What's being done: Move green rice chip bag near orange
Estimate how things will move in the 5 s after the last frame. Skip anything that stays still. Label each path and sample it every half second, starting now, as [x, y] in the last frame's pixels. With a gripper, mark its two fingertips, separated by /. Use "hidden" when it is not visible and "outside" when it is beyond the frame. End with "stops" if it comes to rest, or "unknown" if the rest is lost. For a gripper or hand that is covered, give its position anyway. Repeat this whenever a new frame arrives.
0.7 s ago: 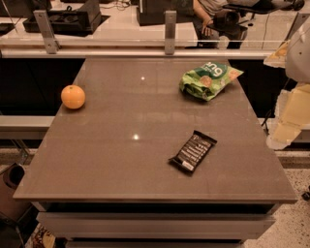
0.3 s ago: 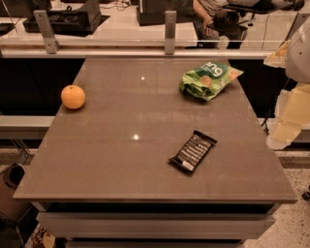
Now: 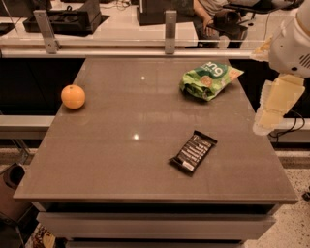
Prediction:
robot gripper: [260, 132]/[251, 56] [240, 118]/[228, 54] [229, 108]/[218, 54] [221, 100]/[214, 56] [214, 92]/[211, 57] [212, 95]/[210, 60] [209, 98]/[209, 64] [207, 101]/[208, 67] [204, 104]/[207, 70] [202, 105]/[206, 73] [202, 102]/[206, 75]

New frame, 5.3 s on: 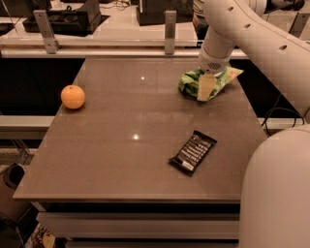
green rice chip bag: [208, 81] [207, 81] [207, 81] [206, 80] [205, 78] [203, 73] [193, 71] [174, 80] [155, 92] [135, 96] [114, 100]
robot gripper: [201, 100]/[205, 77] [201, 96]/[205, 81] [201, 95]/[204, 81] [201, 95]/[204, 81] [200, 93]/[202, 78] [198, 87]/[201, 73] [191, 86]/[191, 71] [175, 94]/[175, 79] [158, 107]/[156, 91] [138, 112]/[135, 95] [119, 117]/[113, 99]

